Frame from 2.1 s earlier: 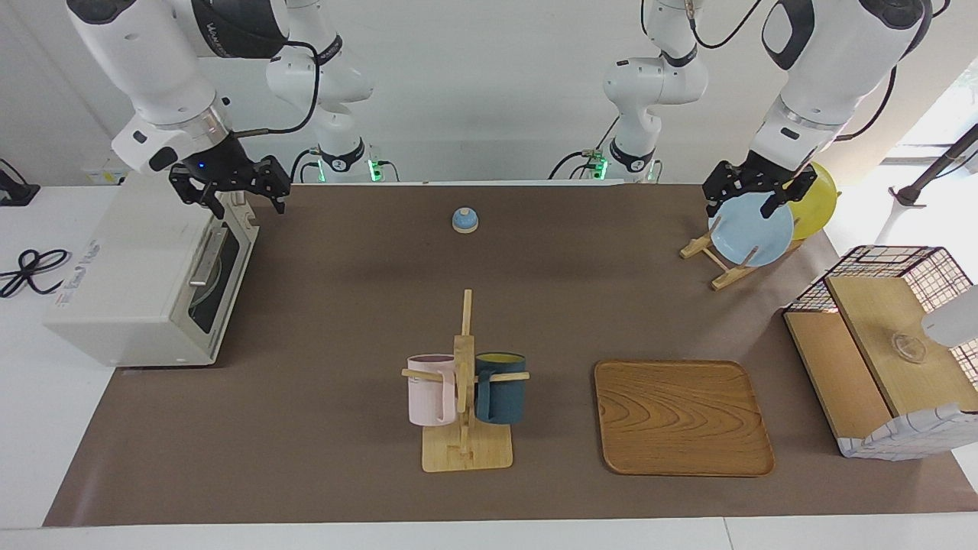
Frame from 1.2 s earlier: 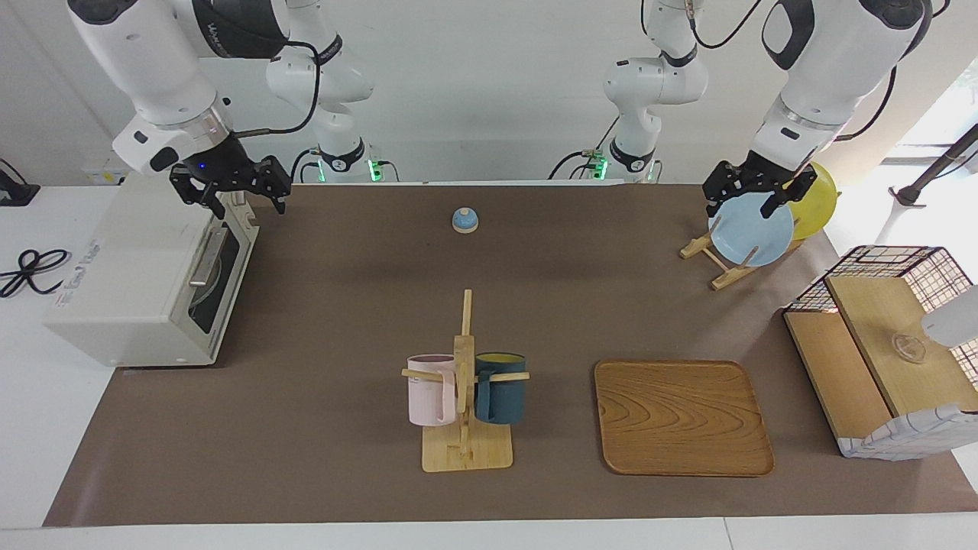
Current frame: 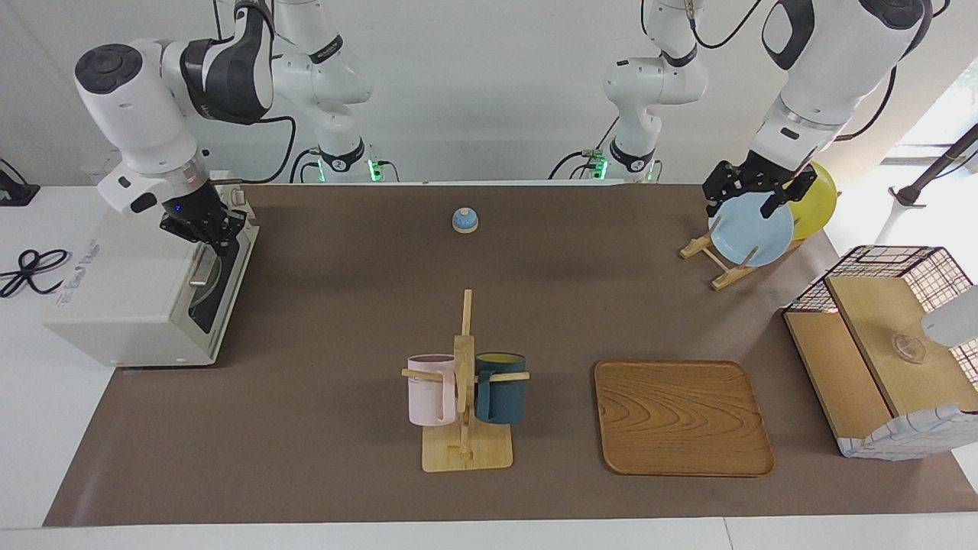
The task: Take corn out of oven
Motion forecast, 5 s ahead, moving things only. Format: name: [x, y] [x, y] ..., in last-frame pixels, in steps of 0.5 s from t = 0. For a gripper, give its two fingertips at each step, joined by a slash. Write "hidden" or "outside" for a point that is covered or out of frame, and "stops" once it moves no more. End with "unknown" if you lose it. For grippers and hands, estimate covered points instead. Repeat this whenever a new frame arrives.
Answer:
toaster oven door: [215, 280] [215, 280] [215, 280] [221, 280] [236, 284] [253, 289] [261, 295] [265, 299] stops
robot's right gripper: [222, 252]/[223, 252] [203, 260]/[203, 260] [202, 262]/[203, 262] [215, 264]/[216, 264] [242, 271]/[243, 271] [279, 288]/[280, 288] [299, 304]/[300, 304] [308, 314]/[308, 314] [311, 315]/[311, 315] [328, 300]/[331, 300] [248, 272]/[274, 275]

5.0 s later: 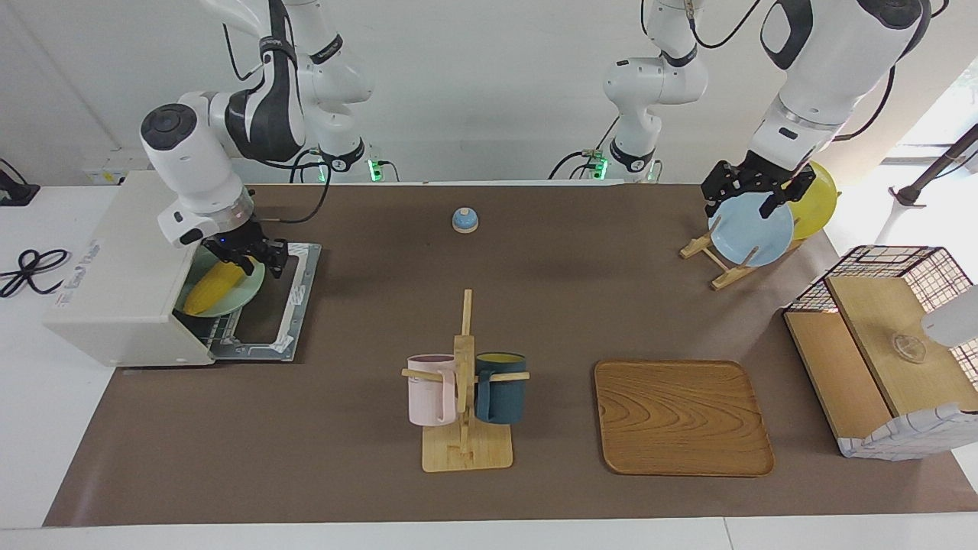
pale green plate: [218, 281] [218, 281] [218, 281] [223, 279] [232, 276] [273, 275] [357, 269] [429, 284] [463, 295] [469, 301] [469, 301]
yellow corn cob: [217, 281] [217, 281] [217, 281] [224, 279] [235, 276] [269, 272] [353, 266] [425, 279] [462, 291] [474, 299] [470, 298]
robot's left gripper: [712, 214]/[763, 214] [712, 214]/[763, 214] [712, 213]/[763, 214] [712, 213]/[763, 214] [712, 213]/[763, 214] [711, 213]/[762, 214] [712, 214]/[763, 214] [714, 215]/[765, 216] [716, 217]/[767, 217] [716, 218]/[768, 218] [685, 224]/[737, 228]
robot's right gripper: [247, 272]/[273, 275] [257, 281]/[277, 283] [257, 282]/[277, 284] [265, 281]/[272, 282] [275, 273]/[277, 273] [318, 264]/[319, 264] [399, 268]/[400, 268] [489, 290]/[490, 290] [501, 297]/[502, 297] [507, 298]/[526, 300] [442, 281]/[443, 281]

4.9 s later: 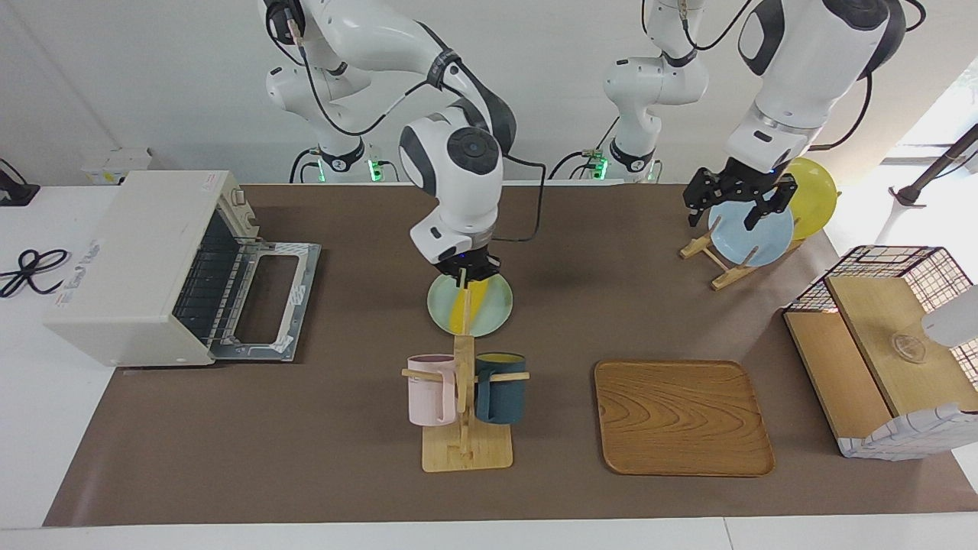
toaster oven door: [267, 301] [267, 301] [267, 301] [267, 301] [265, 300] [253, 292] [220, 281] stops
yellow corn cob: [471, 298] [469, 298] [469, 298] [469, 298] [469, 298] [469, 298] [469, 298] [468, 300] [483, 301] [570, 316] [660, 351]
robot's left gripper: [701, 223]/[753, 225] [619, 236]/[668, 246] [528, 264]/[571, 279] [469, 276]/[507, 292] [455, 280]/[491, 296] [453, 282]/[489, 298] [452, 285]/[488, 302] [458, 291]/[479, 300] [470, 293]/[492, 300] [567, 302]/[593, 304] [656, 334]/[681, 332]
robot's right gripper: [462, 286]/[471, 288] [379, 288]/[380, 288] [326, 298]/[327, 298] [321, 300]/[321, 301] [310, 301]/[311, 301] [280, 273]/[280, 273] [221, 251]/[221, 252] [217, 232]/[217, 232] [254, 224]/[268, 224] [261, 220]/[304, 219] [247, 226]/[300, 224]

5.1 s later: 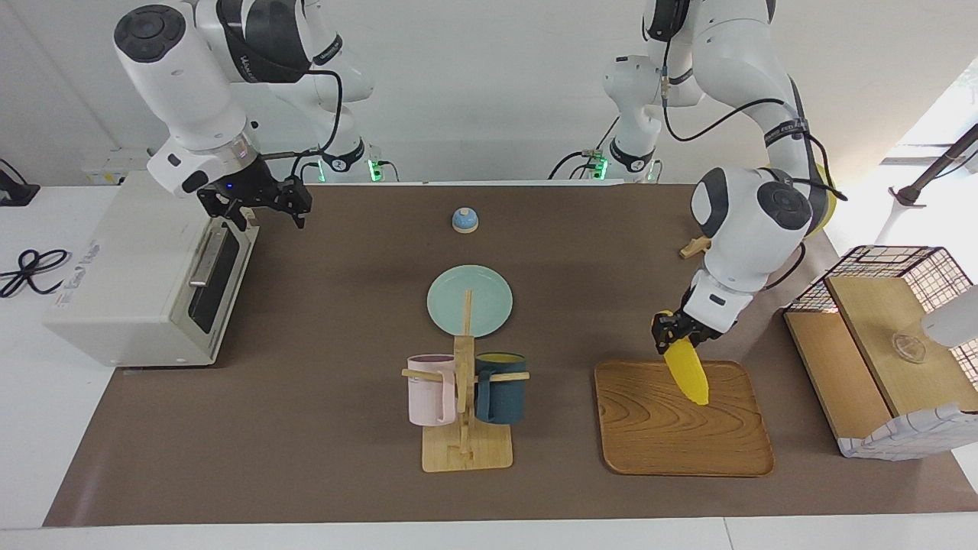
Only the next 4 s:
yellow corn cob: [683, 364] [682, 403] [690, 427] stops
robot's left gripper: [663, 347]/[688, 345] [670, 408]/[695, 404] [674, 420]/[699, 419] [670, 419]/[700, 417] [674, 408]/[719, 406] [710, 339]/[760, 336] [722, 250]/[774, 247] [712, 218]/[760, 216] [711, 219]/[759, 217]

